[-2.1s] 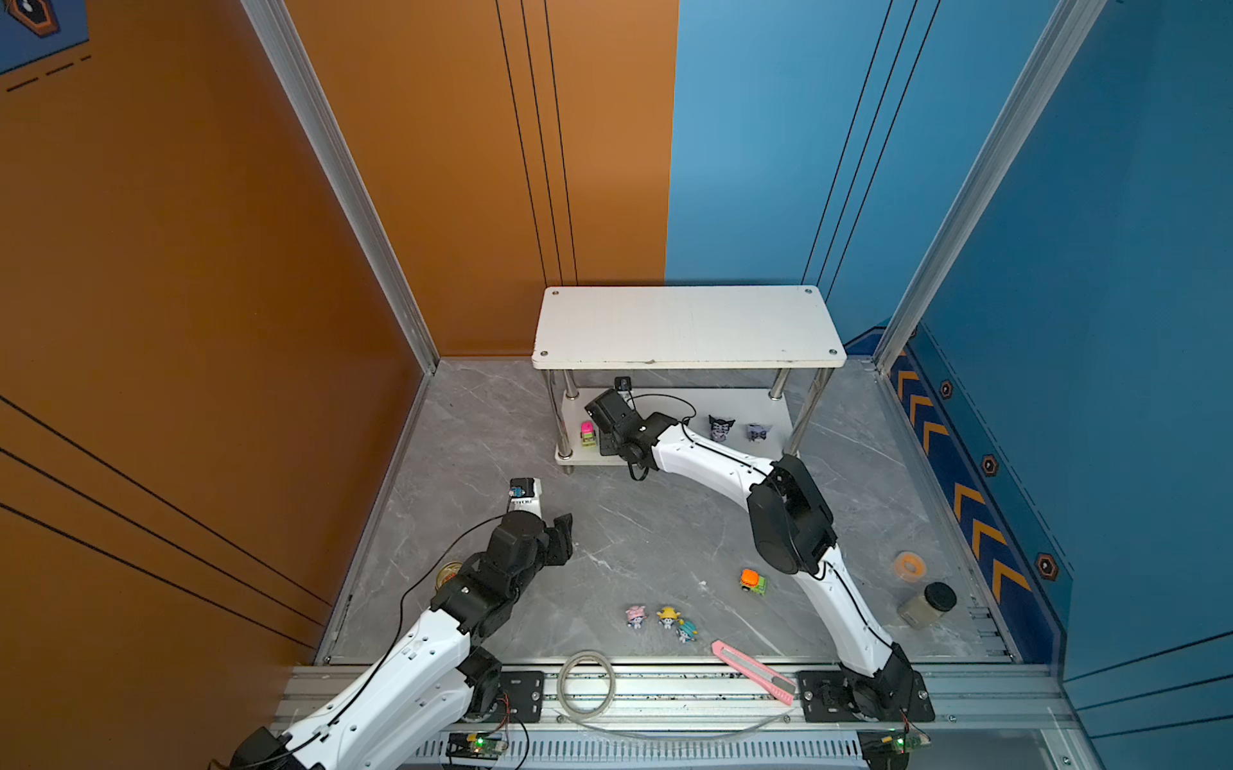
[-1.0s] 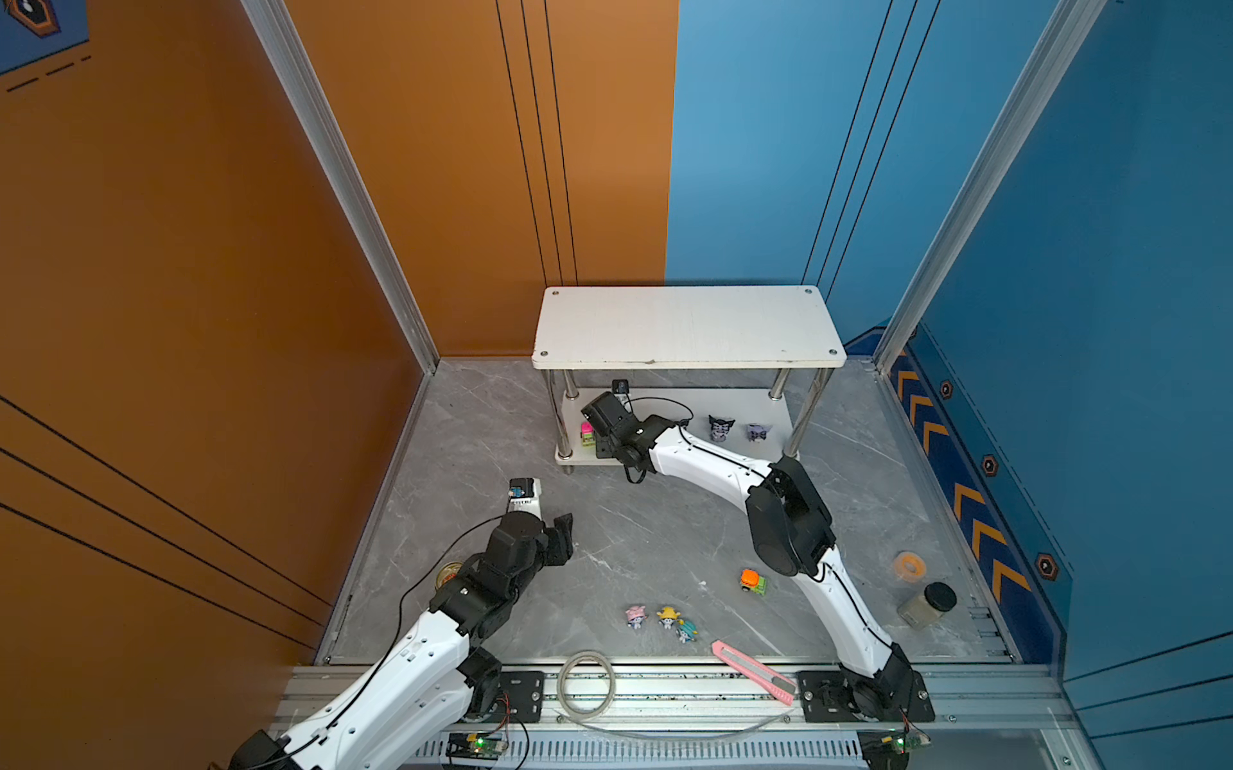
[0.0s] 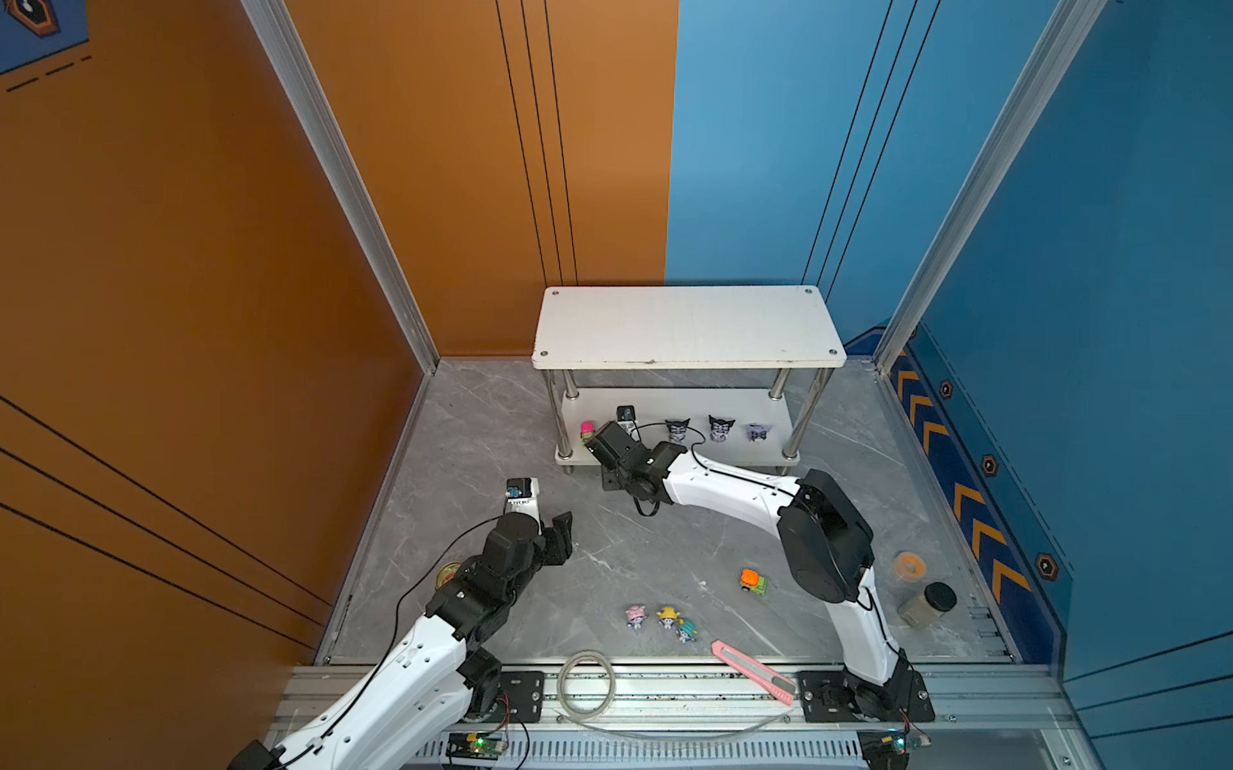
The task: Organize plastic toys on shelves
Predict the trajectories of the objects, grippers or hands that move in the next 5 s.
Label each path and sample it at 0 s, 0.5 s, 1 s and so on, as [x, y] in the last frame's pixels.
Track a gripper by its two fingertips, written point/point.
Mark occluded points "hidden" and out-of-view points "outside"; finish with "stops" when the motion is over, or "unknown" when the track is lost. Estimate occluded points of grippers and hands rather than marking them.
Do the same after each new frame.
robot's right gripper: [610, 465]/[635, 462] [646, 505]/[683, 500] [742, 560]/[796, 561] [717, 573]/[764, 572] [708, 598]/[748, 593] [727, 583]/[750, 582] [707, 556]/[720, 554] [648, 481]/[659, 478] [639, 455]/[650, 452] [645, 444]/[656, 441] [646, 434]/[657, 433]

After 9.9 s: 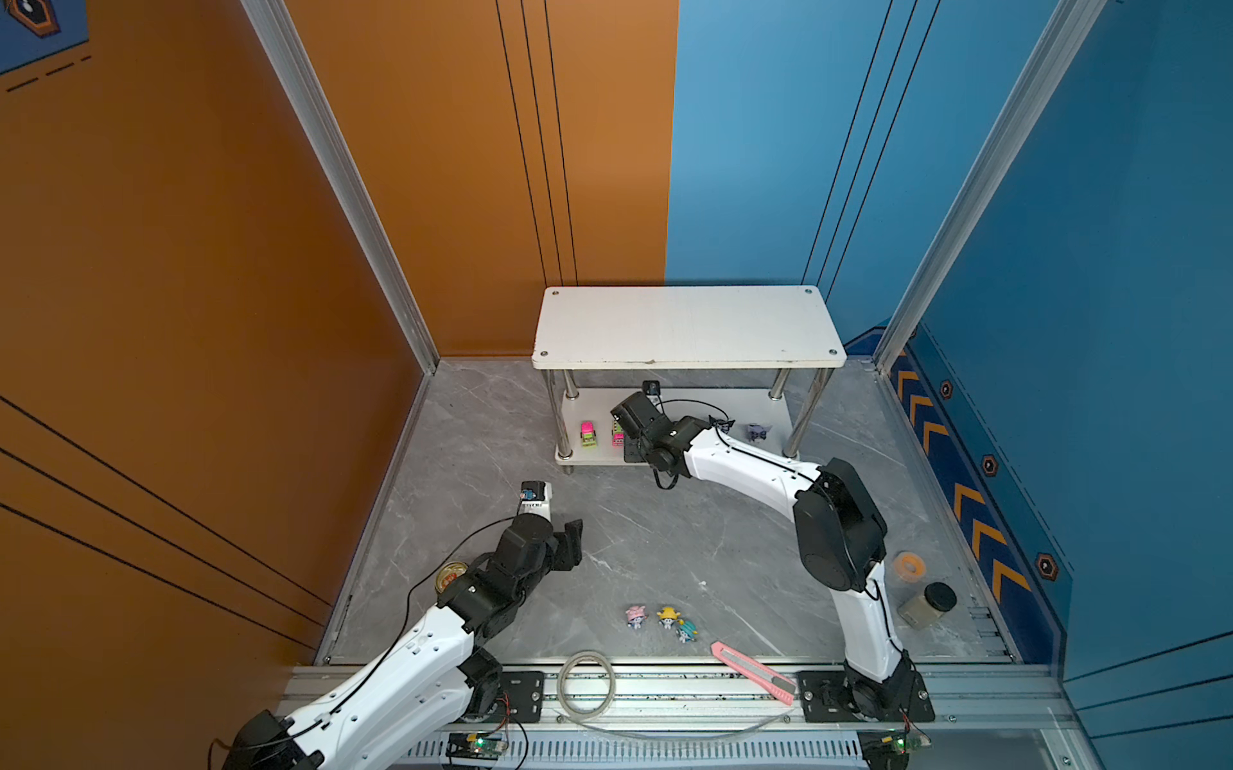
robot's right gripper: [639, 439]/[651, 438] [641, 443]/[645, 443] [648, 450]/[649, 450] [647, 447]/[648, 447] [646, 451]/[647, 451] [652, 506]/[653, 506] [666, 537]/[678, 534] [614, 630]/[648, 599] [620, 626]/[648, 604] [621, 622]/[643, 607] [625, 620]/[638, 612]

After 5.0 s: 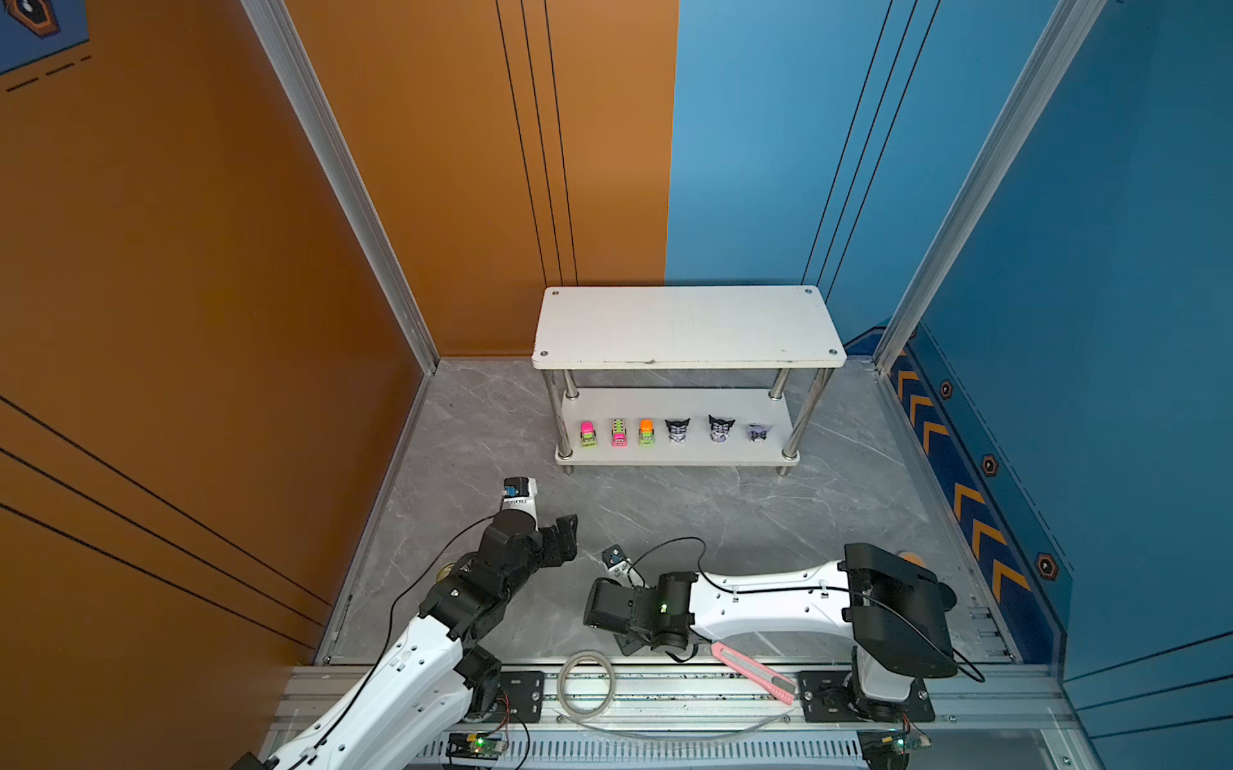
robot's left gripper: [535, 522]/[575, 519] [531, 521]/[571, 517] [530, 523]/[570, 519] [533, 526]/[572, 521] [542, 520]/[581, 517] [568, 504]/[607, 507] [579, 499]/[619, 503] stops
robot's right gripper: [625, 620]/[638, 612] [619, 579]/[633, 571] [626, 424]/[641, 420] [645, 357]/[660, 354] [666, 343]/[681, 339] [698, 334]/[714, 331] stops

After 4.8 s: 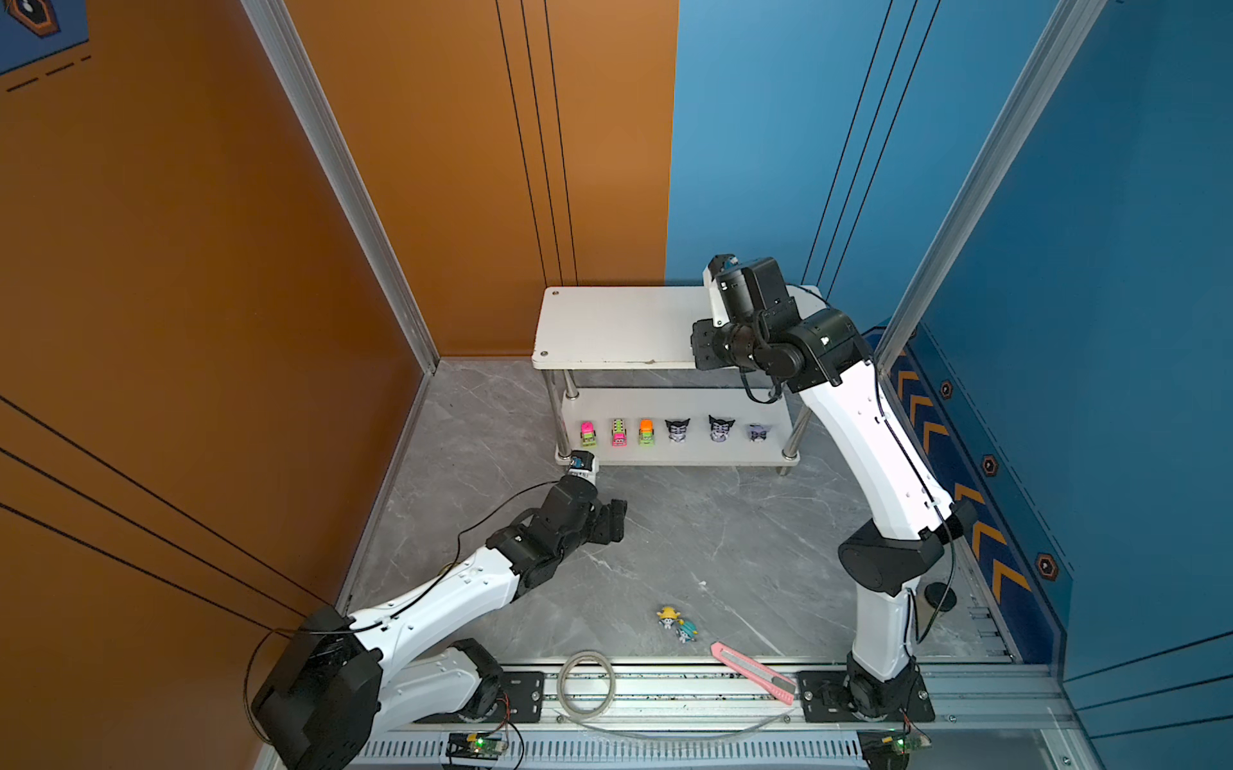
robot's right gripper: [695, 339]/[710, 337] [691, 337]/[710, 335] [685, 343]/[705, 341] [687, 338]/[710, 337] [682, 336]/[692, 336] [675, 338]/[683, 336] [663, 338]/[669, 333] [660, 347]/[667, 338] [653, 354]/[665, 335] [657, 345]/[675, 325] [669, 322]/[688, 307]

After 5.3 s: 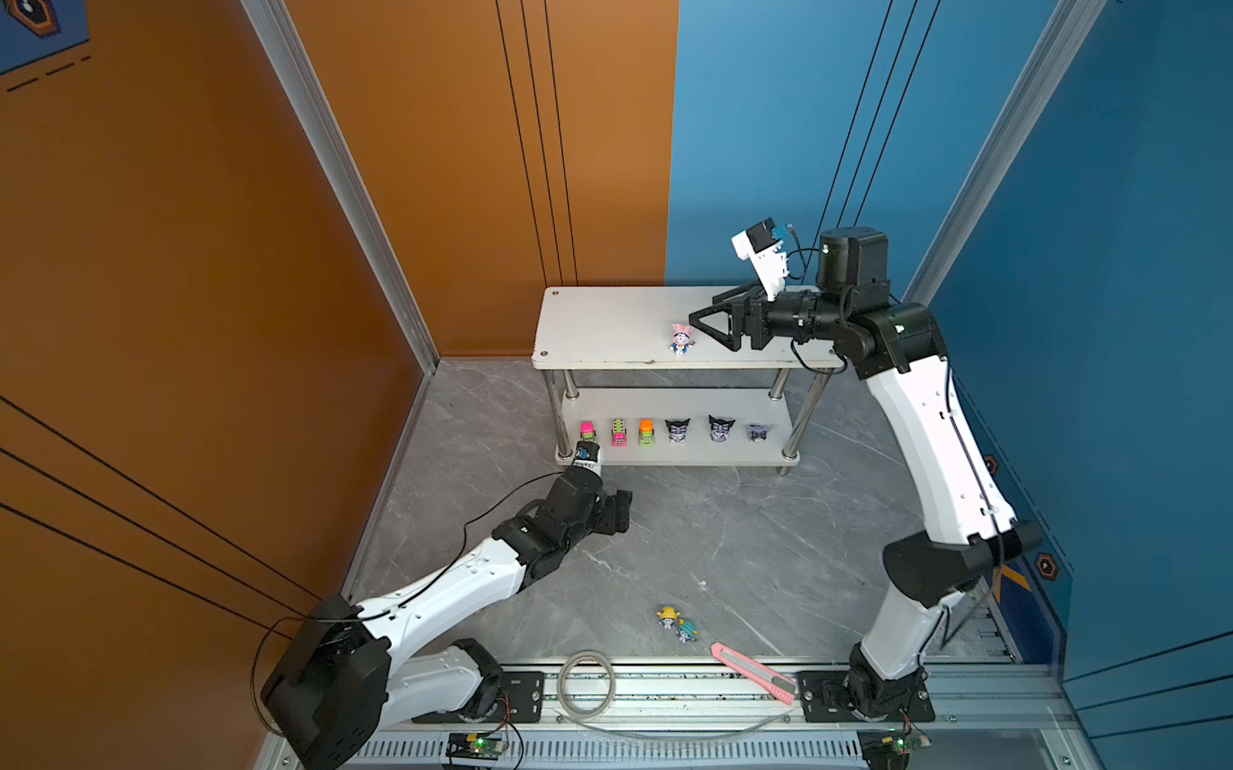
yellow-haired figurine: [669, 616] [669, 616] [669, 616] hidden hidden hidden hidden [734, 381] hidden hidden hidden
robot's left gripper: [592, 490]/[631, 496] [565, 498]/[606, 504] [553, 523]/[594, 527] [553, 533]/[594, 536] [554, 534]/[594, 537] [555, 533]/[595, 537] [558, 530]/[598, 534] [569, 521]/[608, 525] [580, 514]/[619, 519] [590, 510]/[629, 515] [594, 510]/[633, 516]
robot's right gripper: [691, 319]/[713, 302] [713, 492]/[736, 469] [675, 632]/[698, 596] [662, 629]/[683, 598] [661, 630]/[673, 611] [655, 612]/[664, 600] [686, 481]/[698, 470] [726, 368]/[742, 358] [742, 347]/[756, 338] stops

